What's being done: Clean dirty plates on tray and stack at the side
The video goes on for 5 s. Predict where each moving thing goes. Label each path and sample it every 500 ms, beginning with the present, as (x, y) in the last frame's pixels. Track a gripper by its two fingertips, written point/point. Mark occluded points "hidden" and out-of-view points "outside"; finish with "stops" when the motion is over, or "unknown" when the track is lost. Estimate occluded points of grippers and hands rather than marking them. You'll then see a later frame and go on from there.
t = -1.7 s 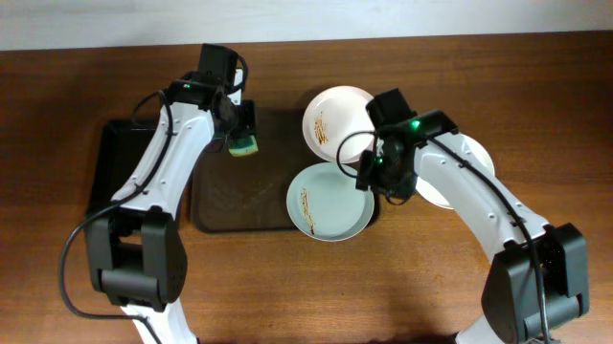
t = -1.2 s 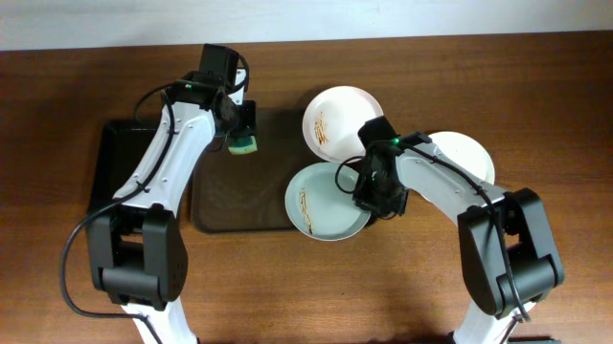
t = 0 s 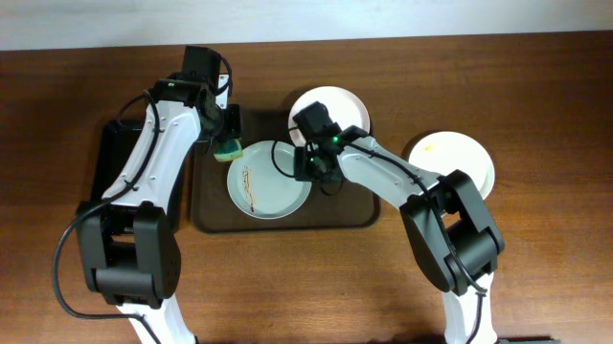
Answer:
pale blue plate: (269, 180) (266, 175) (265, 174) (266, 170) (266, 164) (263, 172) (258, 188) (261, 180) (270, 180) (289, 169) (290, 154)
green and yellow sponge: (228, 147) (237, 164) (247, 176) (252, 174) (251, 162) (257, 161) (234, 188) (229, 146) (227, 126) (228, 135) (225, 140)
robot's left gripper: (228, 133)/(228, 133) (239, 159)/(239, 159) (270, 164)/(270, 164) (235, 164)/(235, 164) (262, 165)/(262, 165) (254, 151)/(254, 151) (233, 186)/(233, 186) (252, 162)/(252, 162) (228, 113)/(228, 113) (231, 120)/(231, 120) (236, 132)/(236, 132)
robot's right gripper: (300, 171)/(314, 172) (305, 176)/(305, 176) (306, 176)/(306, 176) (303, 177)/(303, 177) (307, 175)/(307, 175) (305, 175)/(305, 175) (299, 180)/(299, 180) (303, 178)/(304, 178) (303, 181)/(304, 181) (339, 161)/(340, 161) (339, 149)/(339, 149)

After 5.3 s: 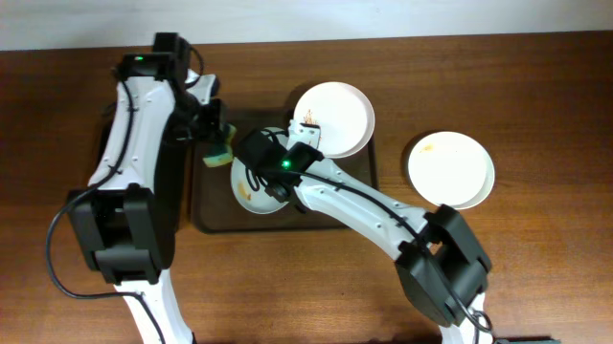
pale blue plate: (267, 171) (263, 167) (260, 167) (250, 179) (251, 181) (245, 181) (246, 172) (246, 171) (248, 167) (249, 179) (257, 176)
green and yellow sponge: (220, 148) (235, 168) (242, 179) (230, 194) (229, 196) (228, 194) (227, 188) (228, 178) hidden (225, 162) (208, 147)
robot's left gripper: (223, 139)/(223, 139) (243, 167)/(243, 167) (242, 168)/(242, 168) (230, 185)/(230, 185) (226, 186)/(226, 186) (227, 184)/(227, 184) (217, 165)/(217, 165) (213, 164)/(213, 164) (217, 126)/(217, 126) (215, 166)/(215, 166) (213, 130)/(213, 130)
robot's right gripper: (304, 172)/(304, 172) (302, 172)/(302, 172) (301, 172)/(301, 172) (288, 173)/(291, 173) (274, 151)/(291, 150) (280, 167)/(281, 167) (285, 172)/(286, 172) stops

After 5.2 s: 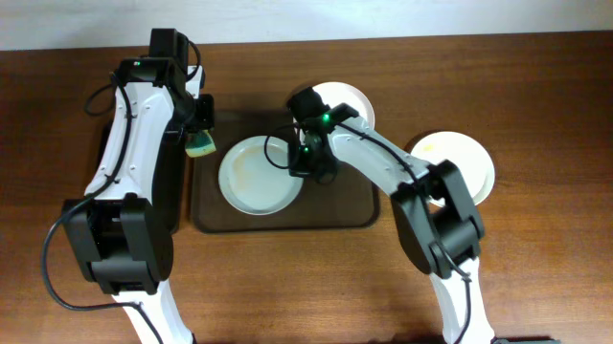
pale blue plate: (261, 175) (301, 143) (302, 137) (336, 136) (412, 126) (448, 155) (442, 167) stops
pinkish white plate: (334, 119) (334, 119) (334, 119) (334, 119) (334, 119) (334, 119) (334, 119) (334, 119) (333, 126) (321, 140) (309, 153)
robot's left gripper: (201, 128)/(201, 128) (203, 120)/(203, 120) (203, 119)/(203, 119) stops
robot's right gripper: (301, 173)/(302, 173) (335, 148)/(335, 148) (317, 136)/(318, 136) (360, 152)/(360, 153) (479, 122)/(479, 122) (485, 184)/(485, 185) (431, 116)/(470, 136) (360, 122)/(394, 139) (354, 154)/(361, 158) (318, 163)/(342, 164) (328, 134)/(354, 123)

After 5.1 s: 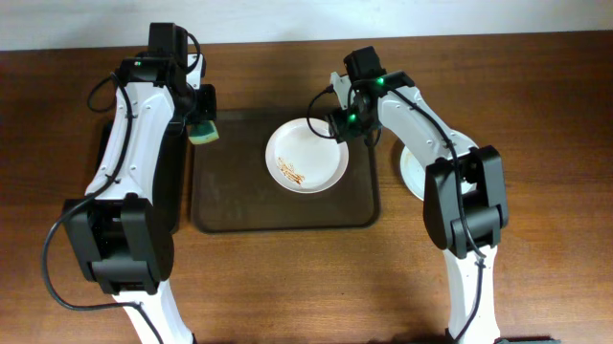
pinkish white plate: (306, 156) (289, 164) (278, 169) (278, 161) (278, 158) (278, 157) (275, 159) (272, 160) (271, 155) stops
green and yellow sponge: (203, 130) (203, 130) (203, 130) (216, 135) (244, 144) (259, 149) (259, 157) (257, 160) (254, 150) (253, 145) (265, 137)
robot's left gripper: (202, 114)/(202, 114) (203, 115)/(203, 115) (203, 115)/(203, 115) (204, 114)/(204, 114) (259, 139)/(259, 139) (266, 142)/(266, 142) (264, 162)/(264, 162) (264, 150)/(264, 150) (258, 144)/(258, 144) (257, 152)/(257, 152) (260, 139)/(260, 139)
robot's right gripper: (331, 133)/(350, 126) (338, 159)/(338, 159) (307, 164)/(328, 169) (317, 162)/(322, 163) (317, 163)/(318, 163) (317, 163)/(318, 163) (315, 164)/(316, 164) (310, 165)/(311, 165) (308, 167)/(308, 167) stops

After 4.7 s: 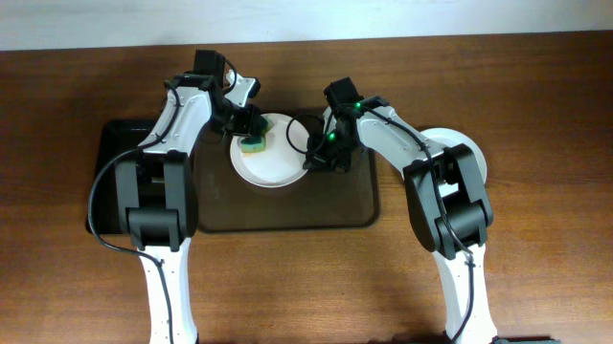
pinkish white plate: (271, 150) (269, 156) (262, 167) (262, 165) (262, 167) (262, 169) (262, 166) (263, 164) (263, 161) (272, 164) (280, 167)
green and yellow sponge: (255, 137) (272, 138) (243, 159) (255, 160) (258, 164) (245, 168) (239, 164) (248, 156) (257, 148) (242, 129) (227, 111)
robot's left gripper: (258, 130)/(258, 130) (278, 131)/(278, 131) (247, 153)/(247, 153) (255, 155)/(255, 155) (267, 153)/(267, 153) (258, 160)/(258, 160) (248, 161)/(248, 161) (236, 163)/(236, 163) (259, 140)/(259, 140) (237, 177)/(237, 177) (258, 122)/(258, 122)

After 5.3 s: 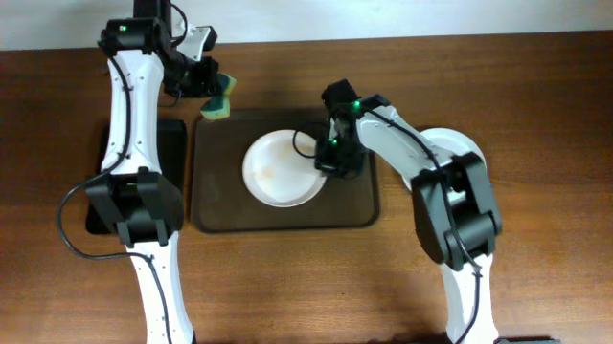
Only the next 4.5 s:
pinkish white plate: (284, 168) (319, 145) (331, 133) (324, 134) (398, 129) (452, 148) (443, 166) stops
green and yellow sponge: (218, 99) (220, 108) (221, 112) (223, 111) (223, 110) (223, 111) (203, 128) (152, 165) (159, 171) (159, 171)
robot's left gripper: (221, 89)/(221, 89) (221, 93)/(221, 93) (226, 104)/(226, 104) (228, 103)/(228, 103) (228, 103)/(228, 103) (228, 101)/(228, 101) (191, 93)/(191, 93) (151, 156)/(152, 155) (95, 107)/(146, 95) (83, 95)/(140, 83)
robot's right gripper: (324, 174)/(324, 174) (372, 146)/(373, 146) (346, 143)/(346, 143) (349, 156)/(349, 156) (441, 128)/(441, 128) (485, 179)/(485, 180) (453, 157)/(481, 177) (443, 135)/(475, 154) (458, 126)/(510, 143) (542, 171)/outside

